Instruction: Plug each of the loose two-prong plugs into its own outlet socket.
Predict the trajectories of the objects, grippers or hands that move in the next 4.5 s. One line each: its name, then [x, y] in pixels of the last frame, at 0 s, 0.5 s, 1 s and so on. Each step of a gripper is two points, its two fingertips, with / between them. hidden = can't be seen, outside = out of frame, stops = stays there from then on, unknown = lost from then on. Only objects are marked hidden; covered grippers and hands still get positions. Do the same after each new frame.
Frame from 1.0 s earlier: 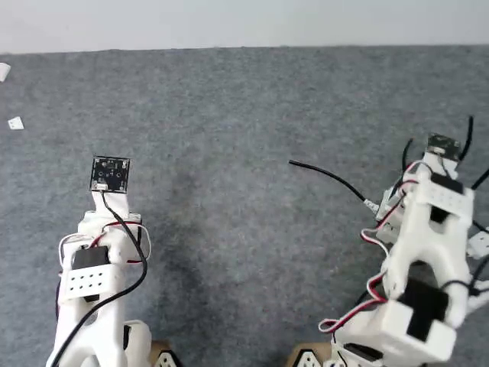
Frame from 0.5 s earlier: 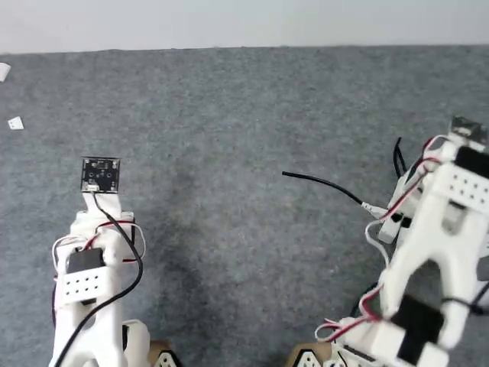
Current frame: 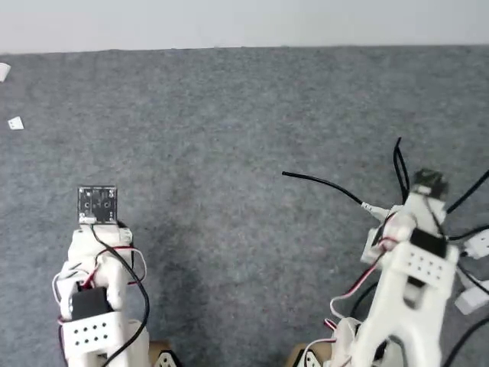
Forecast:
left gripper: [106, 227]/[120, 225] [111, 242]/[125, 239] [113, 249]/[127, 247] [115, 255]/[129, 254] stops
right gripper: [394, 222]/[419, 232] [369, 234]/[393, 239] [363, 240]/[384, 243] [361, 244]/[381, 248] [363, 254]/[378, 258] [365, 258]/[378, 262] stops

